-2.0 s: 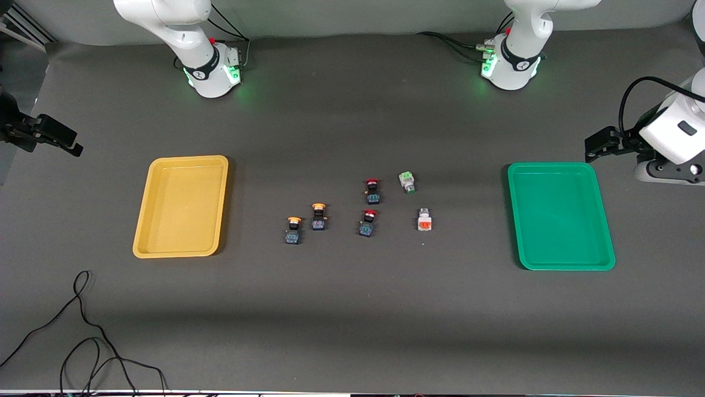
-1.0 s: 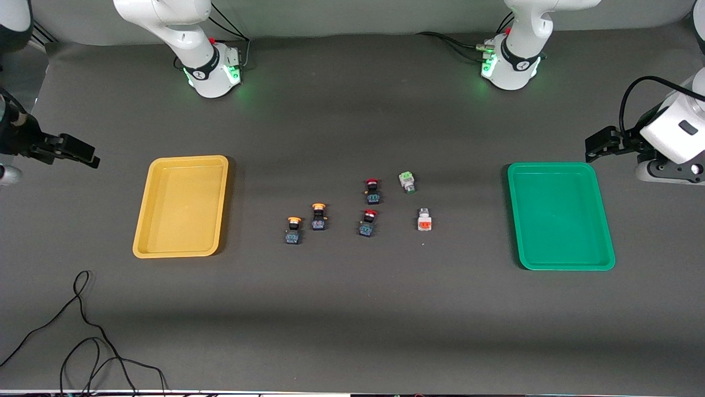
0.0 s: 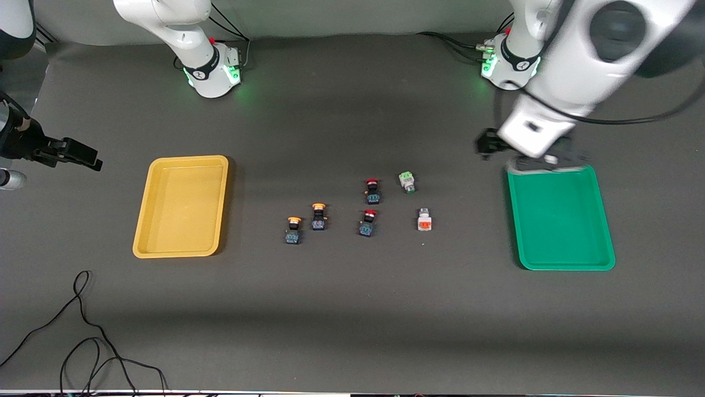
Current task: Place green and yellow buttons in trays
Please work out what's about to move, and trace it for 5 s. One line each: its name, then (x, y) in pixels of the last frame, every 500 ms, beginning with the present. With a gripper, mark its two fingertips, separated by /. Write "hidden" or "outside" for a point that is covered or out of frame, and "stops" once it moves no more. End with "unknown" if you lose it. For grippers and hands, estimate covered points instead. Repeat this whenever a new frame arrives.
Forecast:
green-capped white button: (407, 181) (407, 181) (407, 181) (407, 181) hidden hidden hidden hidden (542, 193) (554, 214) (539, 218)
robot's left gripper: (485, 157)/(527, 153) (412, 138)/(449, 131) (405, 150)/(439, 142) (397, 174)/(427, 167) (395, 183)/(422, 177) (395, 184)/(414, 180) (406, 191)/(418, 187) (450, 178)/(464, 174) (544, 187)/(560, 186) (542, 215)/(556, 216) (531, 219)/(551, 220)
robot's right gripper: (58, 163)/(99, 167) (55, 165)/(96, 166) (59, 161)/(100, 162) (72, 164)/(111, 163) (128, 183)/(164, 185) (187, 206)/(221, 209) (234, 223)/(264, 226) (256, 230)/(285, 232) (267, 233)/(295, 236) (275, 233)/(302, 236) (281, 236)/(293, 238)

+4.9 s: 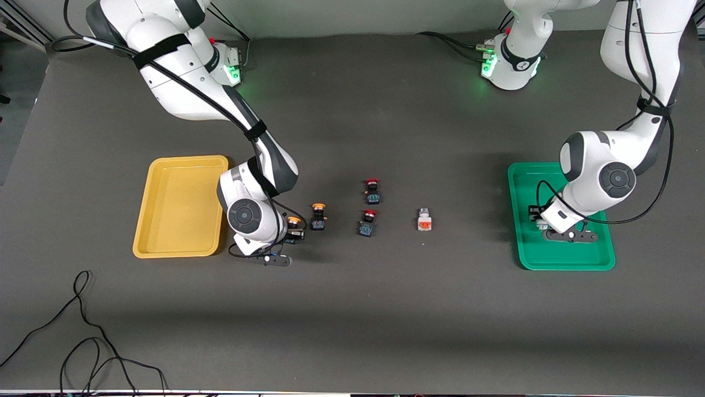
white button with orange end: (424, 219) (424, 219) (424, 219) (424, 219) hidden hidden hidden hidden hidden hidden (576, 215)
yellow-capped black button: (293, 229) (272, 229) (244, 222) (215, 215) (201, 212) (201, 213) hidden hidden (201, 213) stops
robot's left gripper: (533, 219)/(547, 220) (539, 221)/(572, 222) (568, 217)/(606, 218) (480, 212)/(517, 210) (421, 208)/(456, 209) (411, 222)/(441, 223) (416, 224)/(435, 225) (422, 227)/(435, 227) (478, 210)/(493, 208) (563, 214)/(579, 212) (571, 223)/(585, 222)
robot's right gripper: (280, 235)/(297, 237) (264, 238)/(277, 239) (199, 228)/(212, 228) (198, 221)/(210, 219) (195, 218)/(208, 217) (179, 220)/(207, 217) (217, 222)/(247, 223) (290, 222)/(320, 225) (301, 225)/(330, 227) (310, 225)/(330, 226) (292, 228)/(305, 228)

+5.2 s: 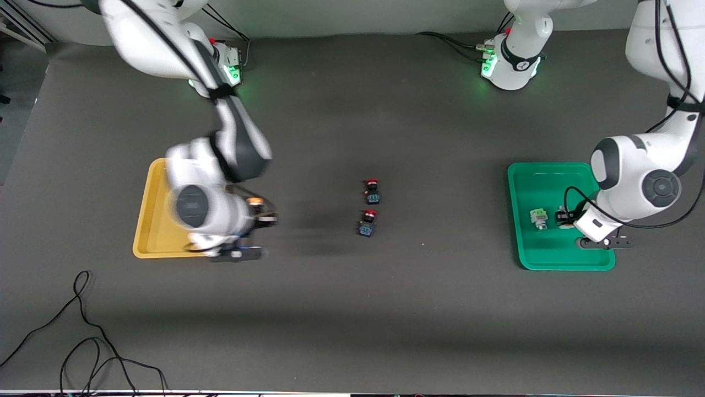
yellow-capped black button: (256, 211) (172, 210) (152, 211) (168, 213) (174, 214) stops
robot's left gripper: (560, 223)/(573, 223) (556, 222)/(583, 222) (594, 212)/(631, 214) (618, 178)/(660, 179) (591, 164)/(636, 166) (588, 158)/(633, 160) (588, 157)/(633, 159) (595, 155)/(642, 156) stops
robot's right gripper: (255, 225)/(269, 224) (168, 219)/(182, 216) (152, 225)/(166, 222) (167, 224)/(179, 222) (172, 223)/(184, 222) (162, 225)/(190, 221) (129, 215)/(158, 211) (62, 182)/(104, 180) (32, 174)/(76, 177) (42, 173)/(85, 179) (34, 169)/(73, 174)

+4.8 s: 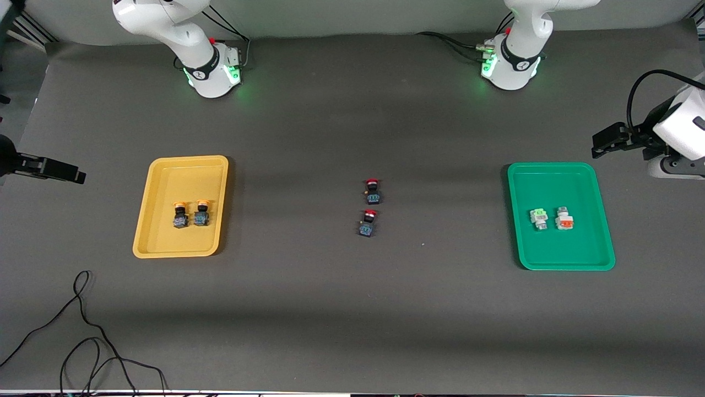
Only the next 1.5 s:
robot's right gripper: (40, 172)/(82, 178) (36, 158)/(74, 163) (55, 153)/(92, 156) (37, 159)/(75, 162)

